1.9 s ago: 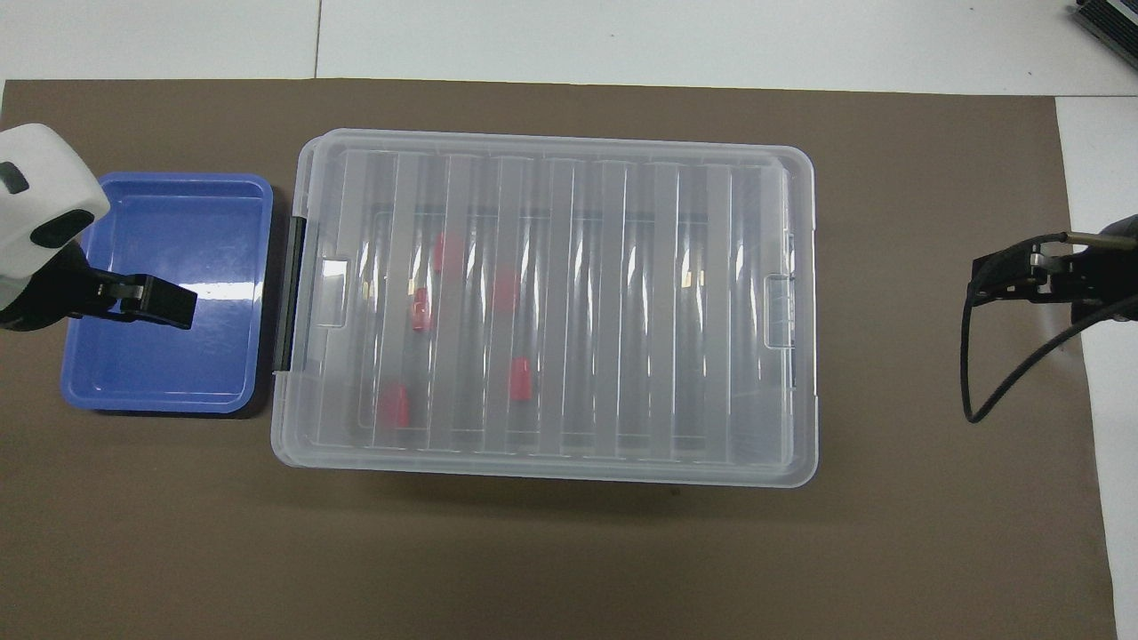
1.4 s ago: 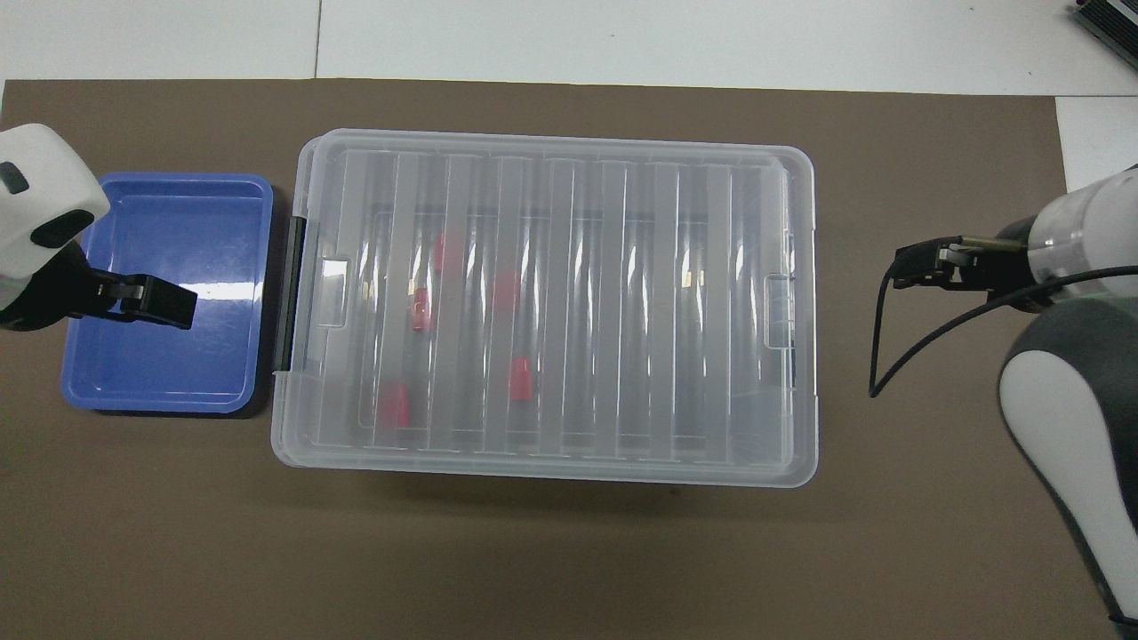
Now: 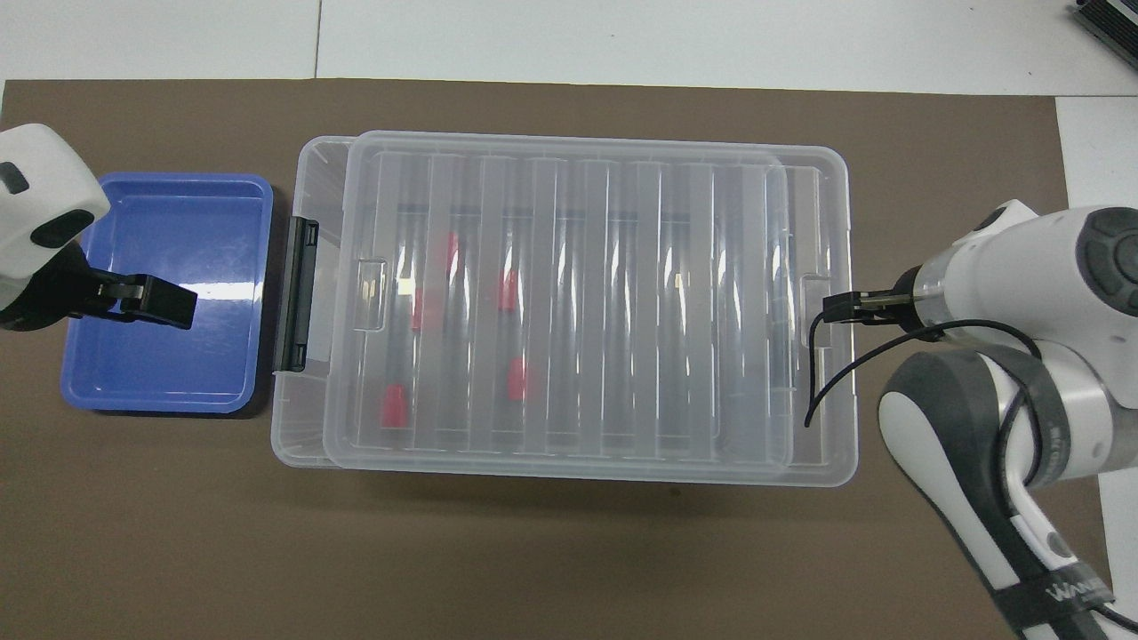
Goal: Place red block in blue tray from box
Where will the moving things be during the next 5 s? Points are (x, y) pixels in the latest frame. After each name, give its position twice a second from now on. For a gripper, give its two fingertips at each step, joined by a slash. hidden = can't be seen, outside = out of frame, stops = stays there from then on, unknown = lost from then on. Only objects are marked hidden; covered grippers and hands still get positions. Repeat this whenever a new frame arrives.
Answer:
clear plastic box lid: (594, 306) (682, 310) (733, 311) (744, 311) stops
robot's left gripper: (181, 314)/(78, 305) (181, 314)/(78, 305) (181, 314)/(78, 305) (181, 314)/(78, 305) (181, 314)/(78, 305) (180, 314)/(77, 305) (182, 314)/(79, 305) (258, 288)/(158, 295) (372, 297)/(288, 305) (420, 304)/(348, 308) (433, 290)/(366, 293)
robot's right gripper: (918, 313)/(842, 314) (997, 307)/(923, 318) (1048, 305)/(973, 320) (1060, 307)/(985, 321) (1075, 296)/(997, 310) (1054, 287)/(963, 288) (1087, 273)/(983, 263) (1093, 311)/(991, 298) stops

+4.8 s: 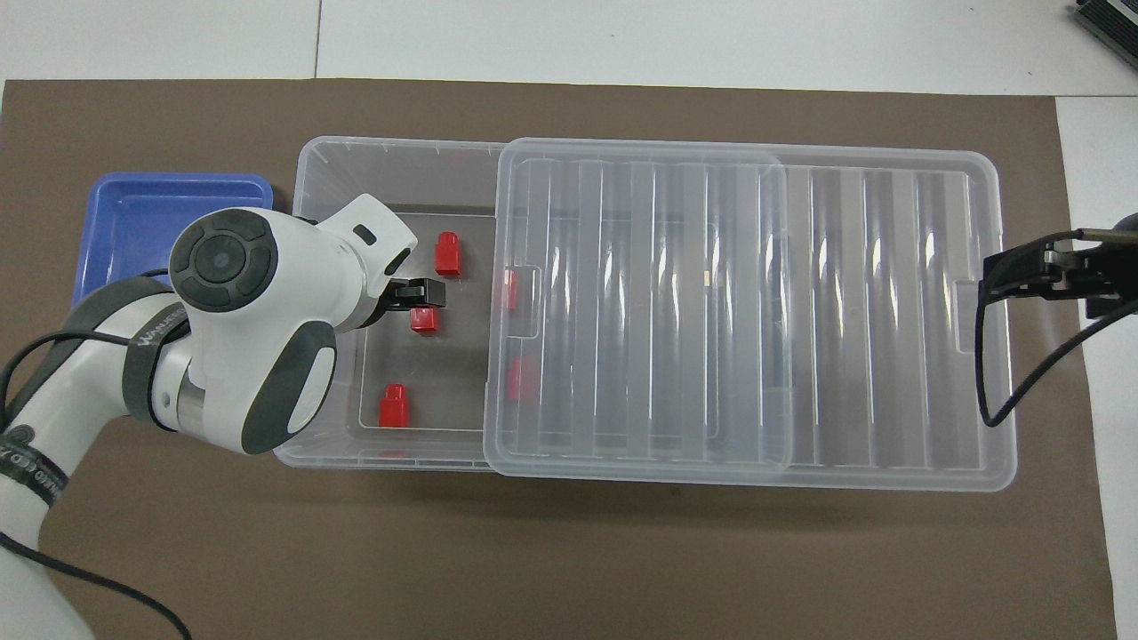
clear plastic box lid: (749, 311) (749, 311) (749, 311) (749, 311) (749, 311) (749, 311) (749, 311) (723, 310) (676, 309) (620, 308) (563, 306)
red block: (423, 311) (423, 311) (423, 311) (423, 311) (421, 313) (405, 311) (346, 306) (183, 290) (86, 271) (85, 270) (141, 285)
robot's left gripper: (425, 294)/(355, 297) (449, 294)/(385, 297) (455, 294)/(393, 296) (444, 295)/(406, 297) (432, 299)/(410, 301) (413, 292)/(388, 296) (364, 284)/(335, 292) (197, 268)/(164, 272) (98, 250)/(67, 248) (91, 249)/(63, 247) (153, 267)/(129, 267)
robot's right gripper: (1091, 307)/(989, 294) (1091, 307)/(989, 294) (1082, 298)/(1002, 287) (1034, 285)/(1031, 284) (1061, 294)/(1060, 293) (1034, 308)/(1033, 308) (1018, 309)/(1017, 309) (991, 305)/(990, 305) (940, 304)/(939, 304) (884, 309)/(883, 309) (828, 318)/(828, 318)

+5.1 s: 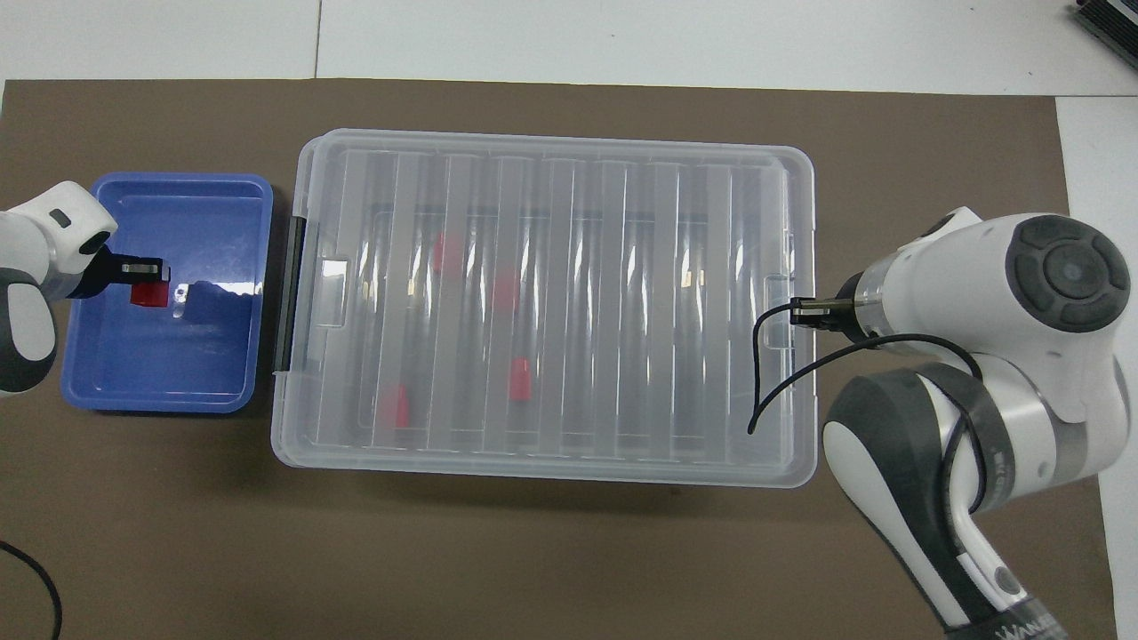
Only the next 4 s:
red block: (151, 288) (175, 294) stops
robot's left gripper: (159, 270)/(135, 270) (185, 276)/(162, 276) (189, 282)/(164, 282) (198, 279)/(139, 277) (154, 288)/(80, 284) (222, 292)/(135, 293) (251, 300)/(164, 305) (237, 292)/(150, 299) (243, 293)/(156, 300)
robot's right gripper: (823, 320)/(822, 319) (819, 324)/(818, 324) (882, 331)/(881, 331) (990, 323)/(931, 308) (1091, 283)/(996, 258) (1116, 290)/(1017, 272) (1111, 313)/(1012, 295) (1096, 318)/(1001, 300) (1091, 315)/(996, 297)

